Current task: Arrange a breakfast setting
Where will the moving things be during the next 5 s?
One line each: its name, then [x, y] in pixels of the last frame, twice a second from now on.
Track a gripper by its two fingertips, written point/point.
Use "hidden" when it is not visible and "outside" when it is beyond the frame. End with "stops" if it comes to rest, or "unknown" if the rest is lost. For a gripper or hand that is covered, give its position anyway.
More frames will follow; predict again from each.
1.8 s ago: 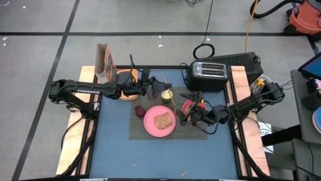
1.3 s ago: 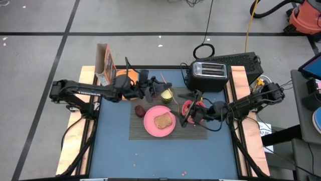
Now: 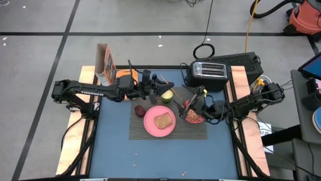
copper spoon: [174, 91] [175, 89] [176, 89] [176, 89] [176, 89] [180, 91] [185, 101] [187, 115] [186, 123] stops
robot's left gripper: [174, 85]/[174, 86] [174, 83]/[174, 84] [174, 84]/[174, 85] [174, 85]/[174, 86] [174, 85]/[174, 88] [170, 91]/[171, 97] [166, 102]/[166, 108] [172, 114]/[171, 121] [176, 116]/[176, 122] [174, 124]/[174, 129] [172, 128]/[172, 130]
robot's right gripper: [173, 97]/[182, 84] [174, 95]/[179, 88] [176, 92]/[177, 90] [177, 90]/[178, 89] [176, 91]/[177, 90] [181, 91]/[182, 90] [189, 104]/[189, 103] [192, 120]/[192, 120] [185, 125]/[185, 124] [182, 126]/[182, 125] [182, 126]/[182, 125]

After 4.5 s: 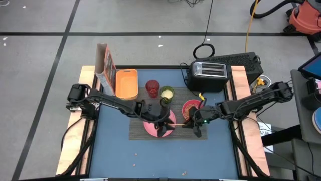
copper spoon: [185, 125] [185, 125] [185, 125] [185, 126] [186, 126] [188, 126] [193, 115] [193, 104] stops
robot's left gripper: [174, 124]/[174, 129] [172, 128]/[172, 130] [172, 129]/[172, 129] [172, 129]/[172, 129] [172, 129]/[172, 129] [177, 131]/[177, 131] [184, 122]/[184, 122] [185, 108]/[185, 109] stops
robot's right gripper: [182, 126]/[182, 125] [182, 126]/[182, 125] [180, 126]/[180, 124] [180, 126]/[179, 124] [181, 126]/[179, 118] [203, 112]/[199, 102] [205, 114]/[202, 103] [194, 116]/[190, 105] [185, 111]/[183, 99] [183, 107]/[182, 103] [183, 105]/[182, 105]

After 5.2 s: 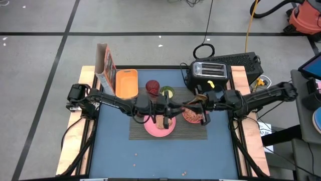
copper spoon: [193, 102] [202, 101] [209, 108] [212, 110] [213, 111] [212, 114] [210, 119] stops
robot's left gripper: [185, 106]/[185, 110] [182, 111]/[183, 116] stops
robot's right gripper: [184, 105]/[184, 105] [196, 105]/[196, 104] [207, 113]/[207, 113] [212, 112]/[212, 112] [213, 113]/[213, 113] [210, 117]/[211, 117] [208, 120]/[209, 120] stops

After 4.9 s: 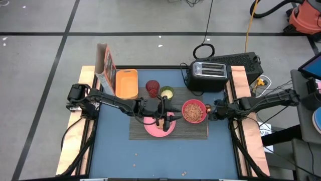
robot's left gripper: [181, 112]/[181, 117] [175, 106]/[175, 113] [152, 101]/[152, 109] [124, 102]/[121, 109] [119, 104]/[117, 111] [116, 98]/[116, 105] [122, 96]/[123, 102] [124, 94]/[125, 99] stops
robot's right gripper: [209, 119]/[211, 118] [204, 117]/[205, 116] [203, 113]/[203, 112] [204, 110]/[204, 108] [213, 103]/[211, 100] [214, 98]/[213, 95] [211, 99]/[210, 96] [202, 92]/[202, 90] [202, 88]/[202, 88] [206, 89]/[206, 88] [205, 91]/[205, 91]

